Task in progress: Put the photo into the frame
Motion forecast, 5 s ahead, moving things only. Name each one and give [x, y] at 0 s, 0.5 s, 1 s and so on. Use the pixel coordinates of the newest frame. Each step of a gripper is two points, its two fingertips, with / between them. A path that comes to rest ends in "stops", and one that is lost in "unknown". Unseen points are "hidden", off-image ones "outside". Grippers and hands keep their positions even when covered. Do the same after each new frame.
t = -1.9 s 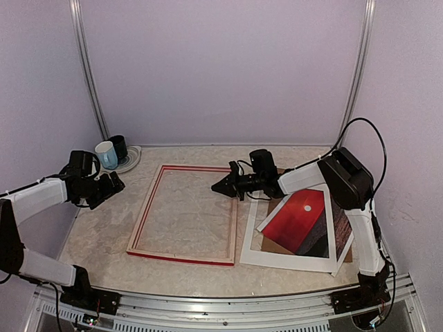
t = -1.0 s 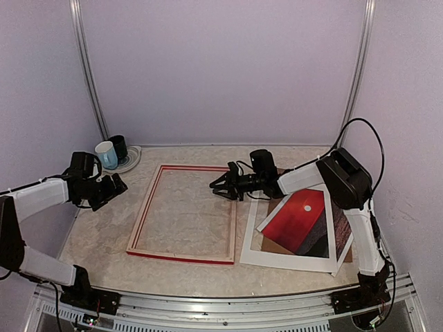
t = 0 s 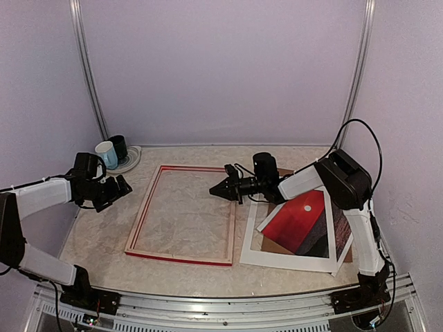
robot's right gripper: [210, 192]/[210, 192] [204, 179]/[204, 179] [202, 176]/[202, 176] [204, 184]/[204, 184] [206, 190]/[206, 190] [205, 188]/[205, 188] [201, 177]/[201, 177] [200, 179]/[200, 179] [205, 195]/[205, 195] [208, 198]/[208, 198] [209, 198]/[209, 198]

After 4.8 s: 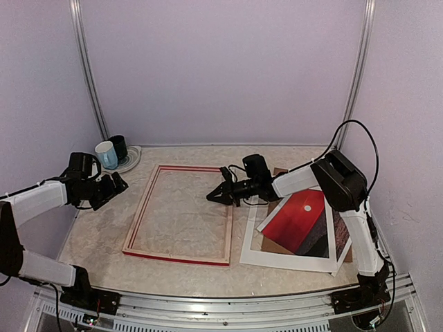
robot's left gripper: [108, 199]/[127, 185] [108, 199]/[127, 185] [108, 199]/[127, 186] [108, 199]/[127, 186] [108, 199]/[127, 186] [108, 199]/[127, 186] [108, 199]/[127, 186] [115, 203]/[133, 191] [123, 212]/[138, 202] [128, 214]/[140, 207] [132, 216]/[141, 209]
robot's right gripper: [208, 198]/[208, 198] [209, 198]/[209, 198] [209, 198]/[209, 198] [209, 198]/[209, 198] [210, 196]/[210, 196] [211, 197]/[211, 197] [210, 196]/[210, 196] [207, 191]/[209, 193] [206, 190]/[210, 196] [207, 193]/[212, 199] [204, 185]/[207, 190]

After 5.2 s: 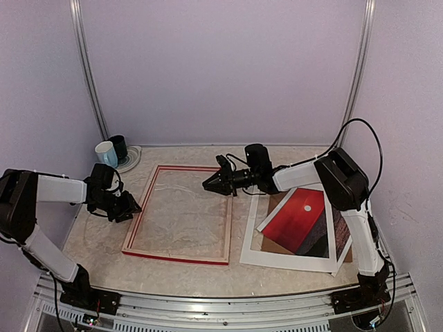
robot's left gripper: [132, 216]/[141, 210] [136, 218]/[142, 214] [135, 217]/[144, 211] [128, 212]/[138, 203] [127, 213]/[138, 204] [125, 212]/[136, 203] stops
robot's right gripper: [204, 185]/[205, 188] [208, 188]/[208, 189] [215, 184]/[215, 185] [216, 191]/[216, 192] [215, 185]/[215, 186] [216, 189]/[216, 190] [216, 193]/[216, 195] [214, 194]/[214, 195] [213, 193]/[213, 194] [212, 193]/[212, 194] [212, 189]/[212, 190]

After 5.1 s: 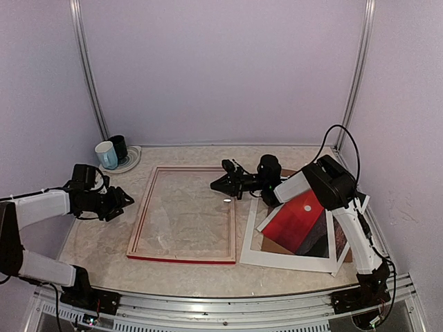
clear plastic sheet: [185, 206] [185, 205] [186, 210] [186, 211] [186, 212] [186, 212] [183, 206] [181, 200] [179, 198] [180, 205] [182, 208]
robot's left gripper: [122, 210]/[133, 201] [117, 206]/[127, 196] [117, 207]/[128, 197] [117, 209]/[128, 198] [118, 211]/[128, 200] [118, 212]/[129, 201] [117, 210]/[128, 199] [106, 199]/[117, 187] [101, 200]/[112, 187] [100, 201]/[111, 188] [104, 201]/[115, 189]
robot's right gripper: [212, 186]/[212, 187] [211, 184]/[211, 185] [211, 191]/[211, 192] [212, 193]/[212, 194] [212, 194]/[213, 195] [212, 195]/[212, 195] [206, 183]/[206, 184] [203, 175]/[203, 175] [198, 171]/[198, 172] [201, 188]/[201, 189] [203, 193]/[203, 193]

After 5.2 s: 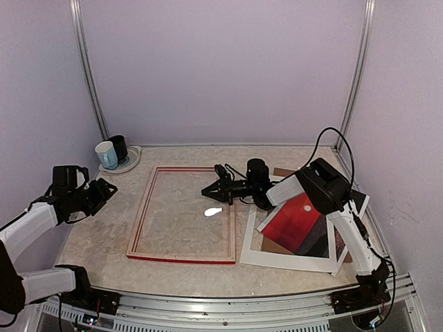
robot's right gripper: [204, 192]/[204, 193] [205, 193]/[206, 193] [207, 194]/[207, 194] [208, 195]/[208, 196] [209, 196]/[209, 197] stops

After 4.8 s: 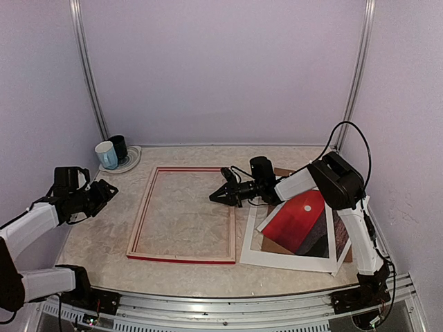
robot's left gripper: [105, 201]/[117, 190] [105, 201]/[117, 190] [106, 201]/[117, 190] [106, 202]/[117, 190] [106, 202]/[117, 190] [111, 209]/[122, 197] stops
robot's right gripper: [212, 198]/[212, 198] [212, 198]/[212, 198] [213, 198]/[213, 198] [213, 198]/[214, 199] [214, 198]/[214, 198] [212, 194]/[213, 196] [209, 190]/[209, 190] [205, 190]/[205, 190] [207, 197]/[208, 198] [208, 195]/[209, 198] [205, 189]/[206, 189]

